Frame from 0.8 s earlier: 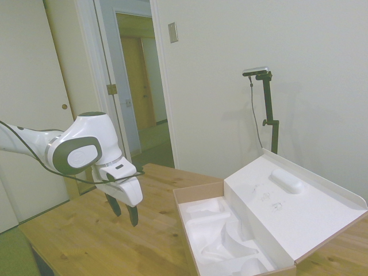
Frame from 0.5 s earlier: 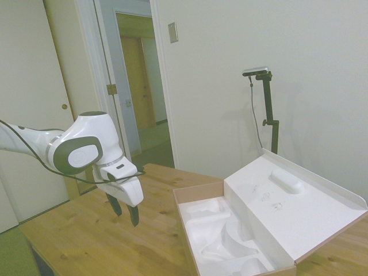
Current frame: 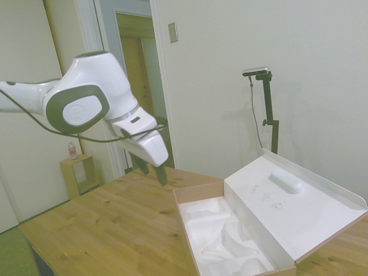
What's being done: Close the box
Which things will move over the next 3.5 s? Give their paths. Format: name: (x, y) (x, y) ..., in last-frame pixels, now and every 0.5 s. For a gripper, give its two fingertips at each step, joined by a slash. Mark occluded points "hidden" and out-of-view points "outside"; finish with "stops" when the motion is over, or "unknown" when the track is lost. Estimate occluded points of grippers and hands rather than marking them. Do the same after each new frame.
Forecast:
white-lined cardboard box lid: (292, 202) (292, 202) (292, 202) (292, 202) (292, 202) (292, 202) (289, 199) (286, 196)
robot gripper: (146, 175)/(164, 186) (209, 159)/(234, 173) (271, 143)/(304, 160) (300, 144)/(335, 162) (307, 156)/(341, 174) (313, 168)/(346, 186) (305, 163)/(335, 182) (293, 154)/(321, 173)

